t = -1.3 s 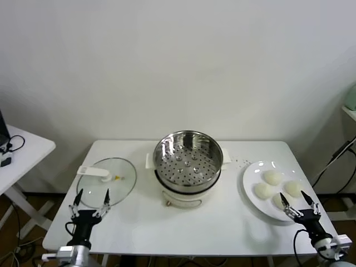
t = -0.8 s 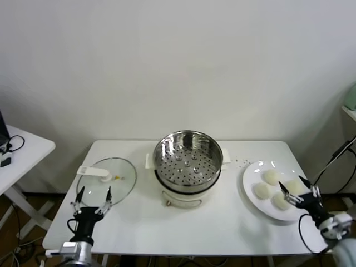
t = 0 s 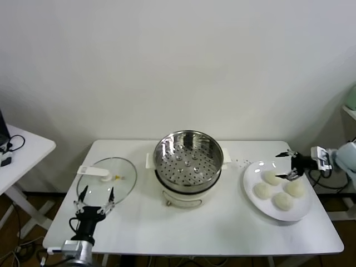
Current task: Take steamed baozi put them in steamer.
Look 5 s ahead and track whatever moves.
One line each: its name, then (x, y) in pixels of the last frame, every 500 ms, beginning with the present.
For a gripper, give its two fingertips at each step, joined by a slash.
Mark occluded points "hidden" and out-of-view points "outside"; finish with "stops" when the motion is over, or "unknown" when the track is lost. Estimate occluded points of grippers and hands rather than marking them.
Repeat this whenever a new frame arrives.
white baozi: (272, 177) (272, 177) (272, 177) (272, 177) (272, 177) (272, 173) (264, 152) (238, 137) (205, 136) (189, 145) (189, 151)
robot's left gripper: (86, 188)/(111, 188) (86, 186)/(111, 186) (83, 186)/(108, 186) (81, 187)/(107, 187) stops
robot's right gripper: (279, 159)/(280, 178) (283, 163)/(289, 181) (273, 166)/(279, 184) (270, 168)/(275, 186) (270, 171)/(274, 186) (270, 167)/(274, 181) (259, 140)/(266, 154) (220, 125)/(233, 137) (189, 137)/(205, 143) (180, 145)/(197, 148) (181, 150)/(197, 153)

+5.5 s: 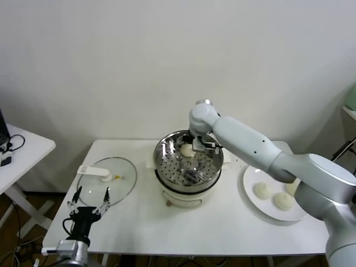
white baozi: (263, 190) (263, 190) (263, 190) (263, 190) (263, 190) (262, 190) (262, 189) (261, 176) (244, 143) (207, 131) (181, 144)
robot's right gripper: (180, 147)/(199, 150) (204, 135)/(222, 147) (246, 147)/(256, 167) (265, 172)/(272, 192) (262, 181)/(268, 200) (258, 182)/(263, 201) (258, 184)/(262, 199) (255, 167)/(258, 181) (238, 133)/(240, 147) (197, 125)/(199, 139) (173, 142)/(176, 156)

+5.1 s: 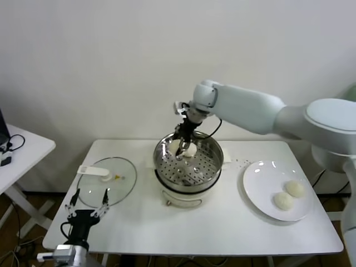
white baozi: (177, 147) (175, 155) (174, 162) stops
robot's right gripper: (172, 144)/(175, 159) (169, 155)/(173, 169) (169, 158)/(172, 172) (169, 155)/(174, 172) (189, 144)/(197, 162) (238, 151)/(248, 169) (271, 177)/(282, 197) (281, 189)/(291, 209) (278, 191)/(288, 210) (278, 193)/(288, 212) (277, 193)/(286, 209)

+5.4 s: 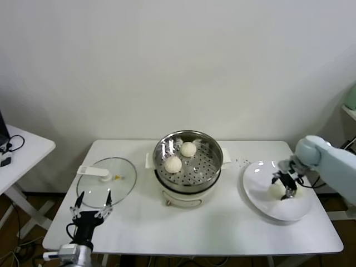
white baozi: (278, 190) (250, 146) (227, 140) (207, 160) (191, 177) stops
robot's left gripper: (83, 193)/(108, 192) (83, 193)/(109, 192) (82, 193)/(107, 192) (82, 193)/(108, 192) (82, 195)/(108, 193) (83, 195)/(109, 194) (86, 195)/(111, 194) (86, 194)/(112, 193) (87, 192)/(112, 191) (89, 189)/(114, 189) (89, 189)/(115, 189)
robot's right gripper: (269, 182)/(278, 198) (242, 134)/(256, 147) (200, 135)/(218, 141) (183, 166)/(202, 168) (181, 178)/(199, 177) (184, 181)/(202, 179) (182, 182)/(203, 180) (181, 175)/(203, 173) (196, 153)/(218, 158) (247, 136)/(263, 154) (287, 161)/(298, 181)

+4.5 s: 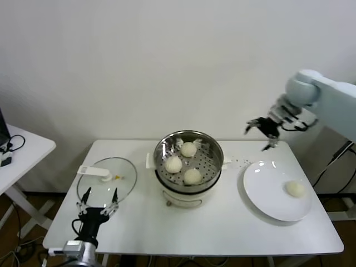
white baozi: (295, 189) (295, 189) (295, 189) (295, 189) (295, 188) (295, 187) (287, 168) (256, 140) (225, 140) (202, 147) (204, 152)
robot's left gripper: (89, 189)/(114, 189) (89, 189)/(115, 189) (89, 191)/(114, 191) (89, 191)/(114, 191) (89, 191)/(114, 192) (88, 191)/(114, 192) (89, 190)/(114, 190) (93, 188)/(118, 188) (99, 183)/(124, 185) stops
robot's right gripper: (247, 136)/(263, 154) (287, 161)/(298, 181) (296, 176)/(304, 195) (291, 182)/(298, 201) (289, 181)/(296, 200) (291, 182)/(296, 197) (285, 166)/(289, 181) (252, 133)/(255, 148) (216, 131)/(219, 145) (198, 144)/(200, 158) (202, 153)/(204, 167)

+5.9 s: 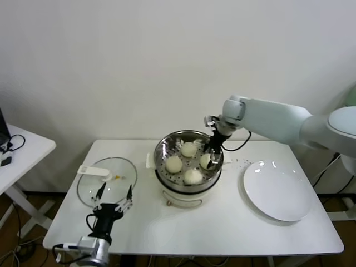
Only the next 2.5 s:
robot's left gripper: (104, 185)/(129, 186) (108, 184)/(132, 186) (105, 181)/(130, 183) (103, 176)/(128, 178) (100, 177)/(125, 178) (94, 179)/(120, 179)
robot's right gripper: (204, 153)/(207, 170) (202, 144)/(205, 161) (212, 137)/(214, 155) (221, 140)/(217, 160) (228, 131)/(214, 148) (258, 159)/(237, 166)

